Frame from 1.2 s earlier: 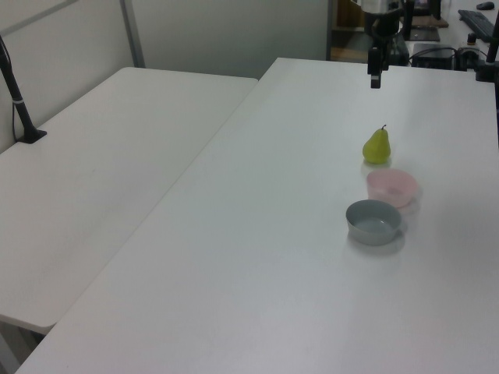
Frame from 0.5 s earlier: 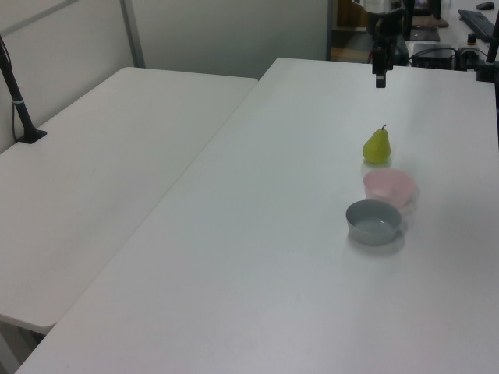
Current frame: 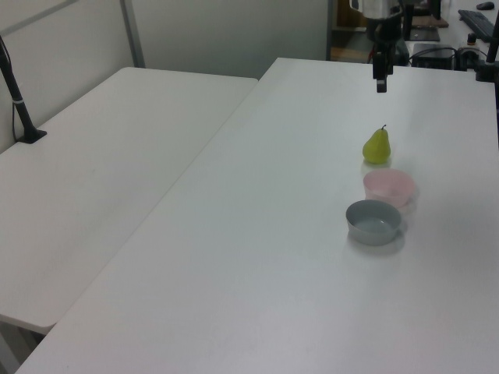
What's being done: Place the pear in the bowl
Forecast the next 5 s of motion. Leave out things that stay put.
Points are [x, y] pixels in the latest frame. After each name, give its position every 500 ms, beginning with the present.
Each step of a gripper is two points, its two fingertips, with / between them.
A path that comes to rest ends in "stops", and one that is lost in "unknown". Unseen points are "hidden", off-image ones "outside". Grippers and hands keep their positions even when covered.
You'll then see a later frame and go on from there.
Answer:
green pear: [377, 147] [377, 147] [377, 147] [378, 147] [378, 145] [384, 114] [382, 120] [382, 142] [381, 169] [382, 179] [383, 179]
gripper: [388, 76]/[382, 92] [384, 100]/[380, 118] [382, 121]/[381, 139] [377, 138]/[377, 158] [379, 140]/[379, 157] [384, 111]/[384, 127] [380, 116]/[384, 132] [380, 138]/[386, 155] [378, 161]/[386, 181] [376, 159]/[385, 181] [364, 129]/[369, 151]

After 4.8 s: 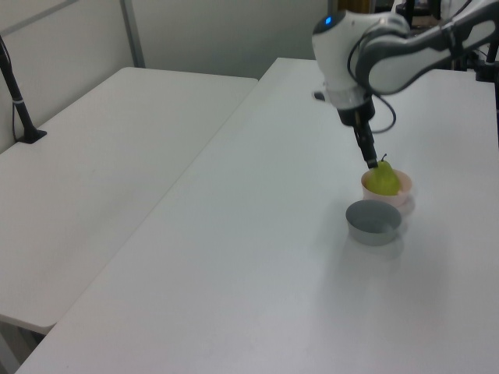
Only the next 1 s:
gripper: [368, 146]/[374, 169] [373, 99]/[373, 119] [389, 68]/[382, 86]

